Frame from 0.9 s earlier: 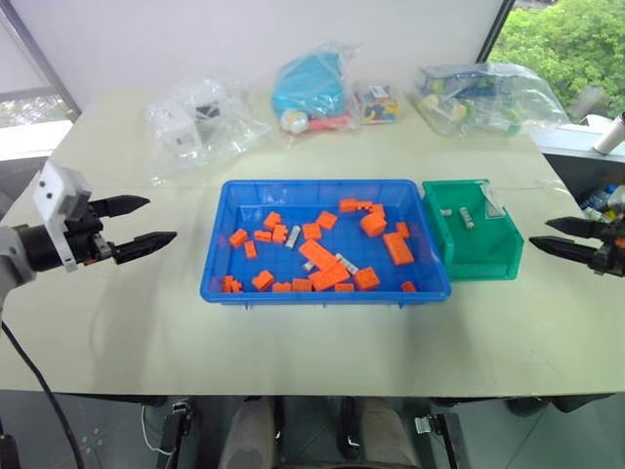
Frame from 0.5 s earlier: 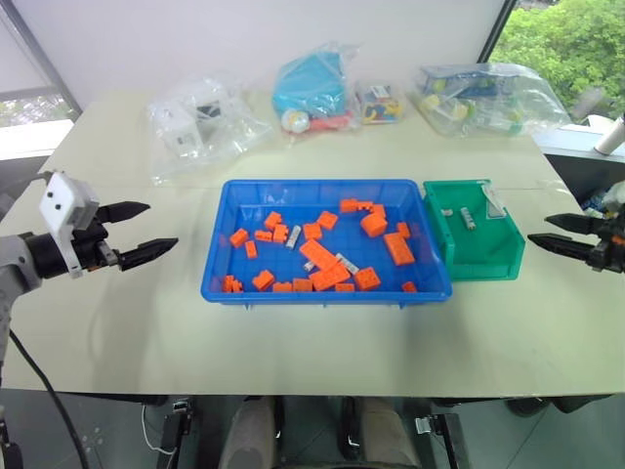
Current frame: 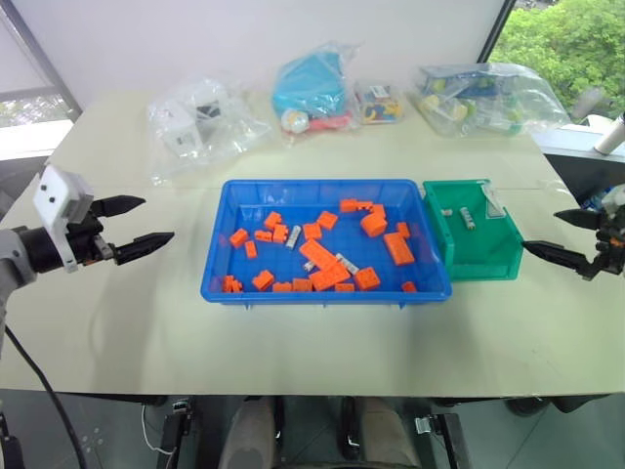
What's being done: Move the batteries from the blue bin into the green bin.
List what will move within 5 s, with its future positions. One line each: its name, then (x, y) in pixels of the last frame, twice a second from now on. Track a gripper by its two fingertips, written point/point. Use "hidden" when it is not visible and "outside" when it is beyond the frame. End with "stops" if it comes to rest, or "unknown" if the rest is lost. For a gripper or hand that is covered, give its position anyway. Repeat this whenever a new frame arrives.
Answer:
white battery: (292, 236) (292, 236) (292, 236) (293, 230) (296, 215) (345, 184) (437, 213) hidden (446, 229) stops
long orange brick: (316, 255) (316, 255) (316, 255) (316, 255) (316, 255) (316, 255) (316, 255) (316, 255) (314, 254) (298, 244) (259, 225)
left gripper: (146, 200)/(175, 234) (161, 192)/(189, 229) (201, 214)/(223, 257) (218, 220)/(238, 265) (222, 215)/(242, 260) (229, 210)/(249, 254) (242, 201)/(262, 245) (245, 200)/(264, 244) (250, 203)/(269, 248) (256, 203)/(273, 249) (261, 198)/(277, 245)
right gripper: (553, 214)/(522, 243) (525, 193)/(497, 224) (363, 205)/(341, 238) (293, 213)/(278, 242) (294, 207)/(283, 226) (342, 183)/(331, 193) (445, 178)/(422, 198) (364, 206)/(338, 236) (325, 229)/(305, 260) (301, 236)/(291, 259) (266, 217)/(256, 240)

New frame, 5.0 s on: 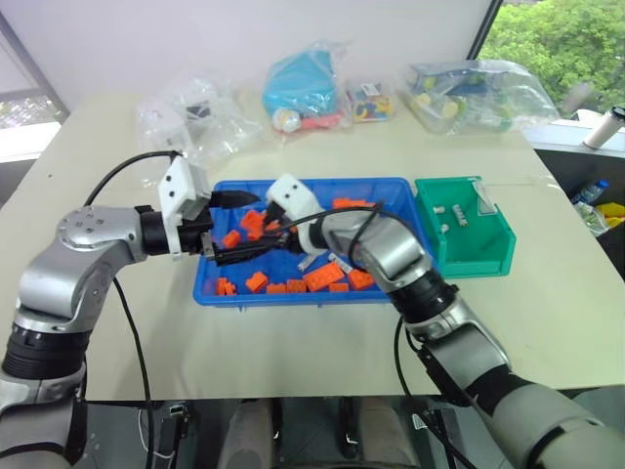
white battery: (308, 261) (310, 259) (312, 258) (312, 258) (463, 191) (462, 239) hidden hidden hidden (463, 240) (465, 241)
white battery: (341, 264) hidden hidden hidden (347, 261) (347, 261) (349, 257) (361, 238) (374, 219) (425, 199) (452, 226)
long orange brick: (259, 225) (256, 246) (253, 263) stops
left gripper: (261, 198)/(277, 245) (261, 201)/(278, 247) (262, 199)/(278, 246) (264, 197)/(280, 244) (283, 209)/(295, 258) (284, 210)/(295, 259) (282, 208)/(294, 257) (277, 208)/(290, 256) (272, 207)/(286, 255) (263, 209)/(280, 253) (257, 202)/(274, 245)
right gripper: (266, 217)/(256, 240) (286, 227)/(274, 254) (305, 240)/(292, 270) (305, 252)/(296, 269) (453, 189)/(440, 197) (448, 190)/(419, 220) (365, 216)/(345, 251) (374, 213)/(359, 238) (383, 210)/(373, 225) (439, 195)/(427, 207) (484, 205)/(458, 226)

